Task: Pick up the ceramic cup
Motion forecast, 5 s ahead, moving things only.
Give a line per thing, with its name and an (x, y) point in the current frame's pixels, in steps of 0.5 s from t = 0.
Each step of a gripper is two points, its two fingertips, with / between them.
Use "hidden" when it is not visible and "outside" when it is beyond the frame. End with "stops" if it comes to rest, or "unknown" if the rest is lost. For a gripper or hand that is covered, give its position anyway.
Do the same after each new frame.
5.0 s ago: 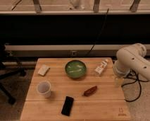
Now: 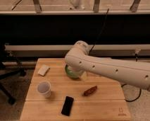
robot's right gripper: (85, 81)/(71, 70) (80, 81)/(65, 71) (76, 80)/(60, 71) (71, 80)/(55, 72) (67, 80)/(51, 74) (64, 81)/(47, 75) (62, 82)/(45, 77) (61, 82)/(44, 79) (62, 86)/(45, 83) (62, 90)/(45, 87) (57, 91)/(48, 90)

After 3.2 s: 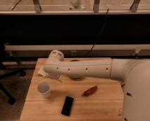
translucent white cup: (44, 89) (44, 89) (44, 89) (44, 89) (45, 89) (46, 88) (47, 87) (47, 86) (47, 86) stops
robot's right gripper: (61, 82)/(45, 78) (61, 84)/(45, 80) (62, 88)/(45, 85) (61, 90)/(46, 88) (54, 91)/(49, 91) (52, 89)/(51, 89) (53, 88)/(52, 88) (53, 88)/(52, 87) (53, 87)/(52, 87) stops

